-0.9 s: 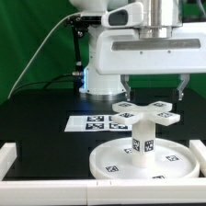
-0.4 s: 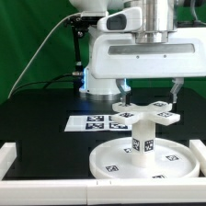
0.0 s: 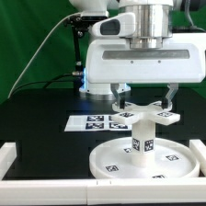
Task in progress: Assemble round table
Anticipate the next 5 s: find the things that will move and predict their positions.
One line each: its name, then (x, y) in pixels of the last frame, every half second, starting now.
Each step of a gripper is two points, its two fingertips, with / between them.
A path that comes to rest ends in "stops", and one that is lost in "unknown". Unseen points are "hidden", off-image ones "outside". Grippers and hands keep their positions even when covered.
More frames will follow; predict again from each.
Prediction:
gripper: (125, 108)/(162, 108) (126, 114)/(162, 114) (131, 113)/(156, 114) (136, 112)/(154, 116) (142, 111)/(147, 116) (141, 107)/(149, 114) (136, 103)/(165, 106) (128, 104)/(164, 104) (132, 107)/(170, 105) (127, 109)/(164, 108) (128, 114)/(159, 114)

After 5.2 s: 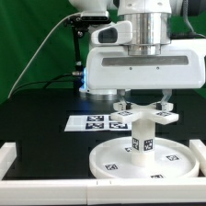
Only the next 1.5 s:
gripper: (131, 114)/(157, 114) (132, 113)/(156, 115) (137, 112)/(152, 117) (140, 112)/(148, 117)

